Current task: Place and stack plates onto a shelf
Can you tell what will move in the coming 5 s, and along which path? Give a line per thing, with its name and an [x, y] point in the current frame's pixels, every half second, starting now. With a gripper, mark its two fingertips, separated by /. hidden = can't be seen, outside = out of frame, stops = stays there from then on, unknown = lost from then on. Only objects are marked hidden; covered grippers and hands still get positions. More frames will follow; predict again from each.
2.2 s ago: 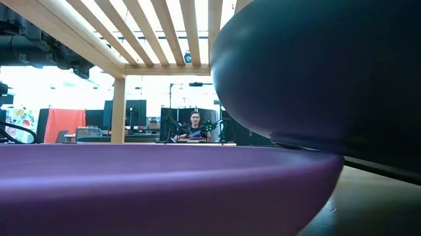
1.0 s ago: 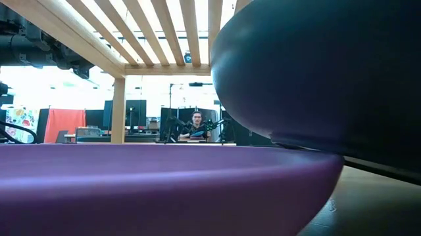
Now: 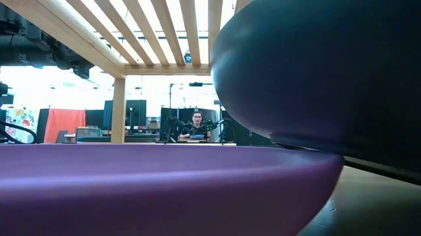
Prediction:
teal plate with sticker: hidden hidden hidden [237, 11] [203, 11] [183, 12] [173, 16] [168, 20] [163, 23] stops

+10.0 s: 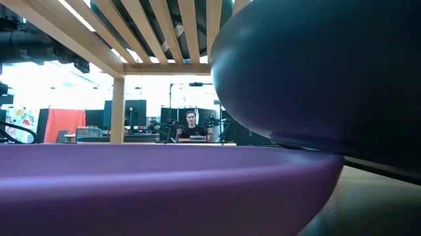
left gripper: [114, 47]/[111, 40] [115, 43]/[111, 35] [116, 37]/[112, 29] [111, 25]/[108, 18] outside outside outside outside outside outside outside

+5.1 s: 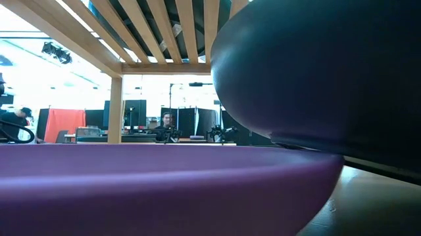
teal plate with sticker: [160, 24] [160, 24] [160, 24] [160, 24] [160, 24] [160, 23] [159, 18] [155, 14] stops

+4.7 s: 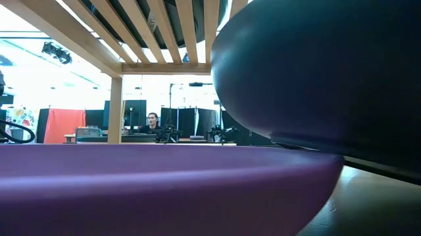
dark green plate: [119, 138] [119, 138] [119, 138] [119, 138] [119, 138] [119, 138] [122, 138] [126, 138] [130, 136] [132, 125] [144, 110]
left gripper: outside [134, 56]/[132, 50] [141, 79]/[138, 74] [144, 112]/[141, 109] [143, 127]/[141, 125] [140, 133]/[139, 131] [138, 136]/[137, 134] [137, 137]/[135, 134] [135, 135]/[134, 132] [137, 119]/[137, 115] [146, 107]/[145, 104]

